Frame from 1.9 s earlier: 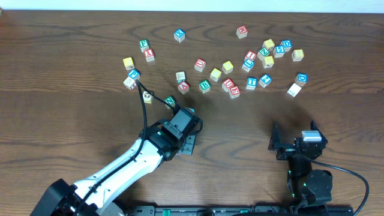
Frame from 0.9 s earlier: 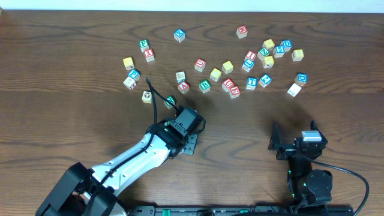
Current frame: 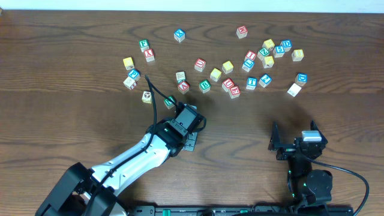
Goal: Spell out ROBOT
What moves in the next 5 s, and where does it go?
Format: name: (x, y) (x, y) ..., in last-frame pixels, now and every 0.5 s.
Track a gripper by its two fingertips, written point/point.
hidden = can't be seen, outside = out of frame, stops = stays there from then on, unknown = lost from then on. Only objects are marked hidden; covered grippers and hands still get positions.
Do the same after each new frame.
robot's left gripper: (184, 134)/(185, 135) (183, 134)/(184, 134) (183, 134)/(184, 134) (184, 133)/(185, 134) (183, 133)/(184, 133) (183, 132)/(184, 132) (183, 131)/(184, 131) (182, 135)/(182, 136) (186, 128)/(187, 128) (179, 124)/(181, 124) (185, 101)/(187, 101)

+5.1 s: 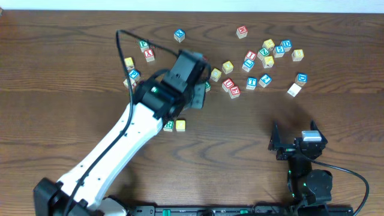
robot's left gripper: (192, 90)/(193, 90) (199, 83)/(200, 83) (196, 68)/(202, 67) (195, 74)/(217, 68) (196, 83)/(216, 76) (195, 88)/(215, 81) (195, 89)/(213, 82) (195, 88)/(213, 81) (194, 90)/(212, 83) (199, 88)/(207, 85) (200, 87)/(206, 85)

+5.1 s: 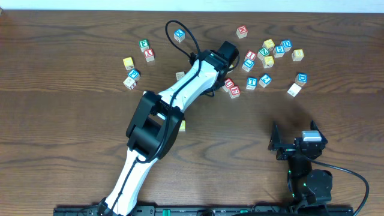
green B block: hidden (199, 97) (212, 115) hidden hidden hidden hidden hidden hidden hidden hidden
robot's left gripper: (200, 88)/(206, 86) (195, 95)/(202, 96) (210, 112)/(217, 114) (204, 117)/(212, 119) (203, 124)/(210, 125) (195, 127)/(202, 127) (190, 120)/(197, 119) (184, 120)/(191, 119) (183, 121)/(190, 120) (182, 124)/(188, 123) (183, 127)/(190, 126)

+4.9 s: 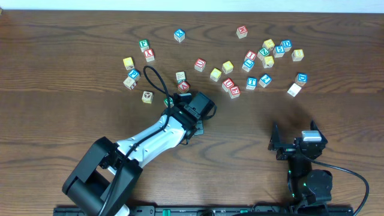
robot's left gripper: (184, 126)/(190, 125) (183, 127)/(190, 127) (184, 126)/(190, 126) (184, 126)/(191, 126) (184, 126)/(192, 126) (182, 126)/(193, 126) (182, 126)/(193, 126) (182, 126)/(192, 126) (182, 124)/(193, 124) (182, 117)/(194, 117) (164, 113)/(182, 114)

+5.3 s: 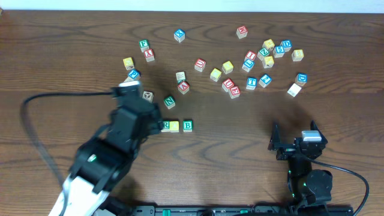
robot's left gripper: (133, 109)/(157, 105) (91, 117)/(126, 107) stops
robot's right gripper: (275, 122)/(308, 121) (275, 122)/(308, 121) (275, 122)/(308, 121) (275, 122)/(308, 121) (276, 122)/(309, 121) (271, 115)/(307, 104) (246, 85)/(275, 72) (225, 57)/(254, 49) (219, 58)/(244, 51) (221, 58)/(243, 52) (224, 60)/(240, 56)

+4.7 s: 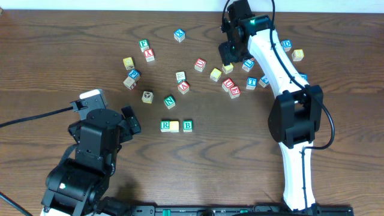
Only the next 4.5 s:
robot's right gripper: (224, 60)/(239, 56) (223, 62)/(239, 58) (219, 64)/(235, 60) (220, 66)/(234, 62) (222, 70)/(235, 66) (225, 69)/(234, 66) (227, 67)/(230, 65) (228, 69)/(232, 68) (233, 50)/(238, 49) (213, 85)/(218, 85)

